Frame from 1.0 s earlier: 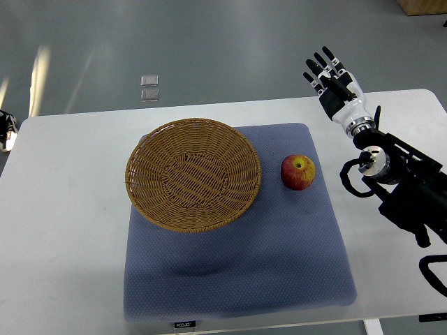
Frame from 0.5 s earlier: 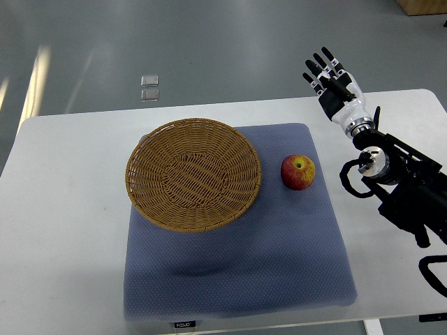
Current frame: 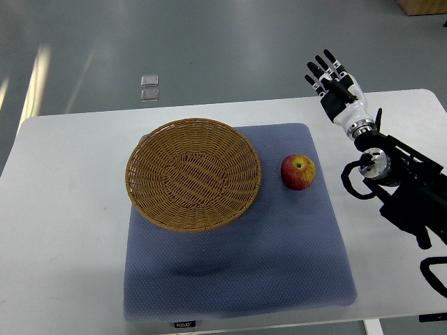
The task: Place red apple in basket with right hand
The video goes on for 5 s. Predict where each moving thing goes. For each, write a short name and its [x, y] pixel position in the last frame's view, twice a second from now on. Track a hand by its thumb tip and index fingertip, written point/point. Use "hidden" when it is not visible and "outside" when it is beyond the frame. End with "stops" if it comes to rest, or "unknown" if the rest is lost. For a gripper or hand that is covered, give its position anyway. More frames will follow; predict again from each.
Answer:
red apple: [298, 172] [298, 172] [298, 172] [298, 172] [298, 172] [298, 172] [298, 172] [298, 172] [300, 176] [286, 148] [272, 121]
right robot hand: [323, 80]/[326, 51] [324, 80]/[327, 50] [311, 67]/[318, 30] [302, 67]/[307, 26] [310, 119]/[294, 82] [318, 170]/[280, 138] [315, 185]/[275, 155] [312, 189]/[272, 161] [309, 193]/[277, 172] [295, 166]/[263, 144] [281, 139]/[250, 117]

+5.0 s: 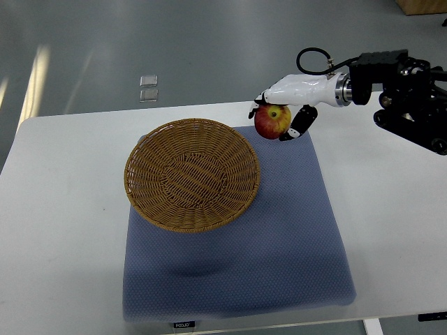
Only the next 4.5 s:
red apple: [272, 121] [217, 146] [208, 160] [199, 174] stops
right robot hand: [281, 139]/[250, 117] [228, 163]/[194, 144] [219, 177]/[182, 155] [210, 191]/[171, 166] [223, 177]/[182, 148] [238, 138]/[215, 104] [252, 95]/[253, 56] [256, 71]/[271, 40] [269, 63]/[279, 42] [288, 79]/[290, 50]

